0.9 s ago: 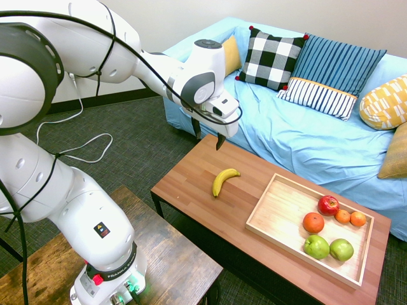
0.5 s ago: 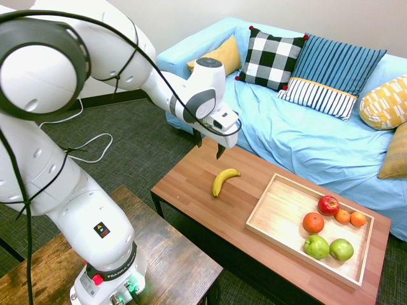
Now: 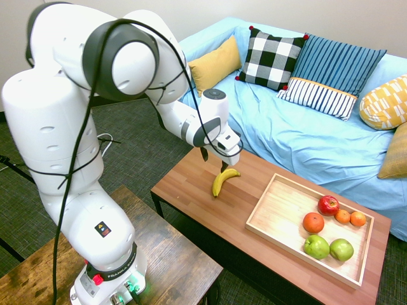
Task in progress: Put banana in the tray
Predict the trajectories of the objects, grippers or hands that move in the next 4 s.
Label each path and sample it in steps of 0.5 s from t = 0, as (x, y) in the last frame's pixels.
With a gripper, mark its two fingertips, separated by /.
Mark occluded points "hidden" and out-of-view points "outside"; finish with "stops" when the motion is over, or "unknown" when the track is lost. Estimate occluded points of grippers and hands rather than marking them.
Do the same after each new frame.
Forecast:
yellow banana: (223, 179) (223, 179) (223, 179) (226, 179) (231, 179) (245, 182) (270, 195) (279, 208) (279, 211)
gripper: (223, 170)/(208, 160) (225, 179)/(212, 169) (232, 177)/(219, 167) (233, 176)/(224, 168) (231, 176)/(227, 172) (253, 174)/(248, 170) (281, 188)/(276, 183) (289, 200)/(285, 195) (290, 204)/(285, 198)

